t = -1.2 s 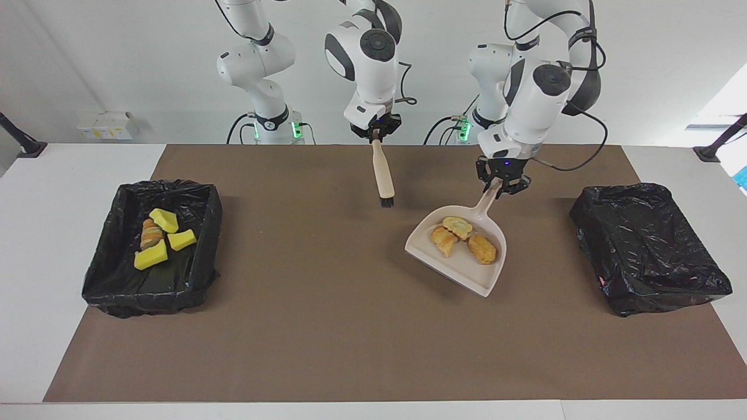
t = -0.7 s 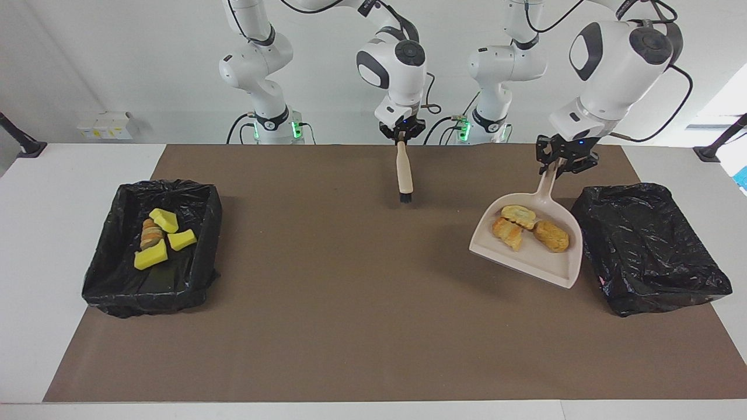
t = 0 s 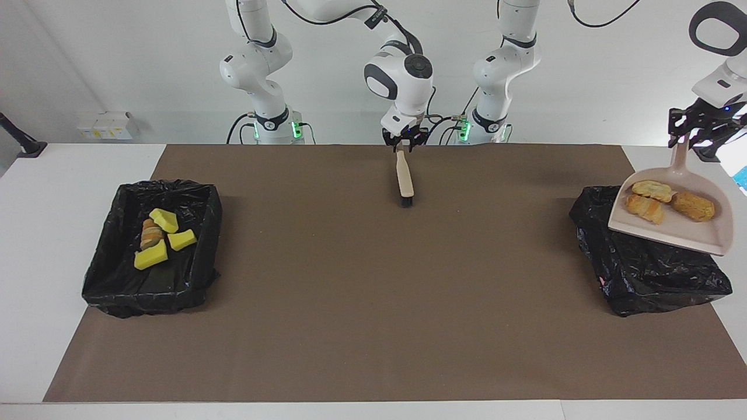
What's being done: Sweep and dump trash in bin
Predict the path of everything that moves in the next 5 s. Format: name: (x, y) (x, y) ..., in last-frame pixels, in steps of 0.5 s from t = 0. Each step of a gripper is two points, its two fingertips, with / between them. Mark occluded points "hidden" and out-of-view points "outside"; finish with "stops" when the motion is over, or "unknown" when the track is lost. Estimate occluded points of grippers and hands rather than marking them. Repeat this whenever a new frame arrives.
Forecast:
beige dustpan: (673, 208) (692, 199) (699, 198) (705, 197) (712, 199) (662, 212) (562, 245) (466, 280) (426, 286) (406, 283) (407, 281)
pale bread piece: (654, 190) (669, 187) (646, 201) (619, 217) (619, 217) (619, 217) hidden (619, 217) stops
golden brown nugget: (693, 207) (710, 202) (672, 223) (628, 246) (619, 240) (619, 240) hidden (619, 240) stops
robot's left gripper: (674, 145)/(688, 147) (708, 133)/(723, 135) (730, 136)/(746, 141) outside outside (688, 139)/(706, 141) (554, 179)/(568, 181) (450, 216)/(462, 216) (415, 228)/(427, 229) (403, 224)/(414, 226) (397, 222)/(418, 224)
robot's right gripper: (396, 151)/(409, 151) (387, 148)/(416, 148) (349, 155)/(381, 152) (309, 171)/(344, 166) (234, 189)/(272, 181) (177, 184)/(217, 181) (158, 163)/(200, 161) (164, 160)/(206, 159) stops

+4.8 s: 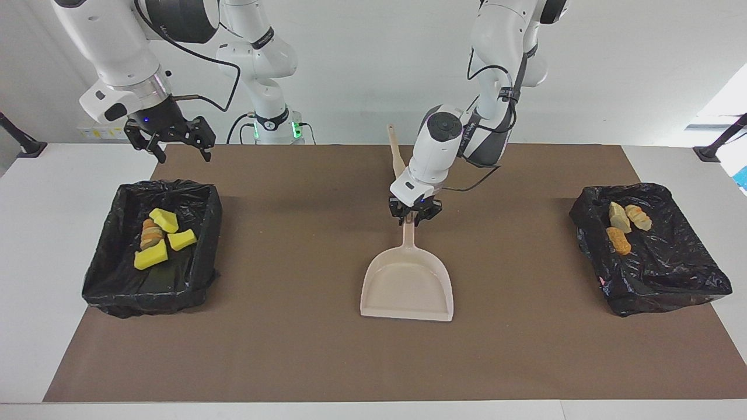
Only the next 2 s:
robot's left gripper: (400, 224)/(414, 225) (403, 222)/(434, 223) (466, 220)/(499, 217) (529, 211)/(563, 211) (561, 167)/(599, 168)

